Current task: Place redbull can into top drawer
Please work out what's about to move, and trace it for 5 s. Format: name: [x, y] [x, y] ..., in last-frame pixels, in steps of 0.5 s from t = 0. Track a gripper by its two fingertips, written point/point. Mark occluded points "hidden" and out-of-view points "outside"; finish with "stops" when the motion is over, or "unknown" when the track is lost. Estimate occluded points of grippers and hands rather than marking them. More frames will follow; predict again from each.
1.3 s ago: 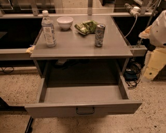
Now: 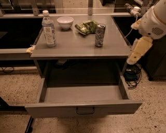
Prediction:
silver Red Bull can: [100, 35] [100, 35] [100, 35] [100, 35] [100, 35] [100, 35] [99, 36] [98, 35] [99, 34] [103, 36] [104, 38]
robot gripper: [130, 63]/[129, 58] [121, 53]/[121, 47] [114, 46]/[115, 40] [108, 43]/[109, 36] [101, 41]/[102, 33] [96, 40]/[97, 30] [94, 39]/[96, 30] [93, 37]/[94, 31] [95, 36]/[95, 30] [99, 37]/[98, 31] [99, 40]/[99, 34]

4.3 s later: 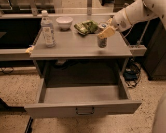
silver Red Bull can: [103, 35] [104, 37] [105, 47] [105, 63] [104, 70] [103, 73] [104, 77] [106, 83] [107, 85] stops
robot gripper: [99, 36]/[98, 30] [99, 39]/[98, 33] [100, 49]/[100, 43] [101, 64]/[100, 58] [101, 72]/[99, 65] [100, 75]/[98, 68] [101, 80]/[99, 72] [103, 86]/[101, 78] [104, 88]/[102, 80] stops

